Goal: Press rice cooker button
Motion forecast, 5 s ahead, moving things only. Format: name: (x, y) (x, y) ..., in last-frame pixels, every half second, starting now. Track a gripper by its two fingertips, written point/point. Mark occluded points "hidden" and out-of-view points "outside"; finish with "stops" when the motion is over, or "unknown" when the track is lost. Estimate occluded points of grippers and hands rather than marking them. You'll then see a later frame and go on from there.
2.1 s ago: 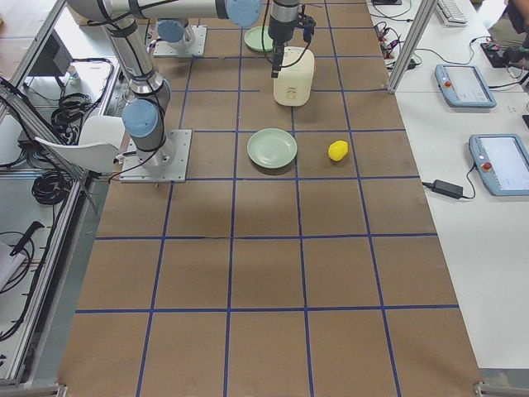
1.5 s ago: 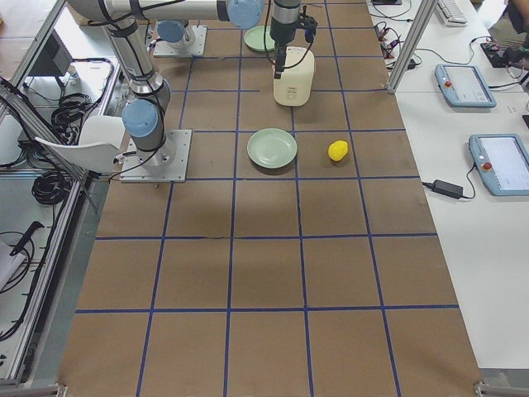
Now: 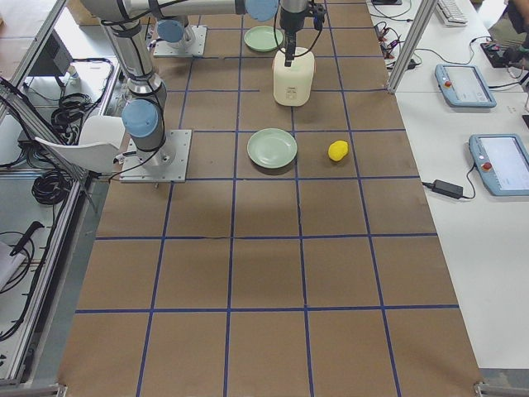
robot's right gripper: (287, 49)/(288, 66) (283, 51)/(283, 67) (281, 53)/(282, 69) (281, 52)/(281, 69) (281, 52)/(281, 69) (285, 47)/(285, 64) (294, 37)/(295, 52) (294, 48)/(294, 56) (294, 59)/(294, 59) (295, 62)/(295, 62) (296, 63)/(296, 63)

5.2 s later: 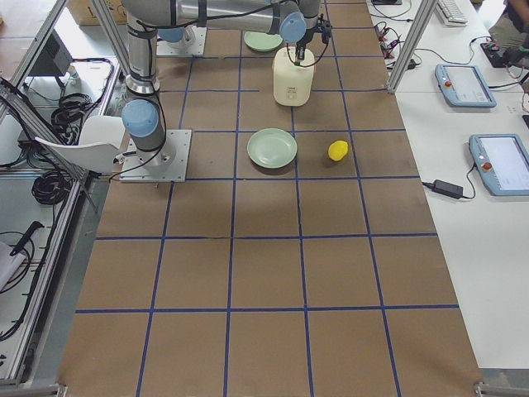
robot's right gripper: (297, 64)/(297, 64) (298, 66)/(298, 66) (297, 68)/(297, 68) (298, 68)/(298, 68) (300, 53)/(300, 54) (299, 41)/(298, 47) (293, 53)/(293, 55) (293, 61)/(293, 63) (295, 64)/(295, 65) stops

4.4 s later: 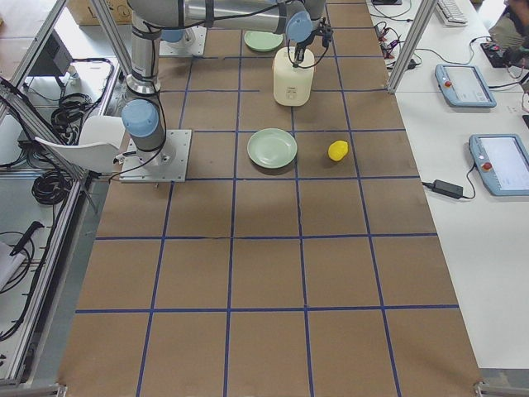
cream rice cooker lid: (294, 60) (294, 60) (294, 59) (295, 50) (296, 43) (297, 36) stops
robot's right gripper: (295, 66)/(295, 66) (295, 67)/(295, 67) (295, 67)/(295, 68) (303, 48)/(303, 54) (312, 38)/(314, 54) (294, 54)/(295, 71) stops

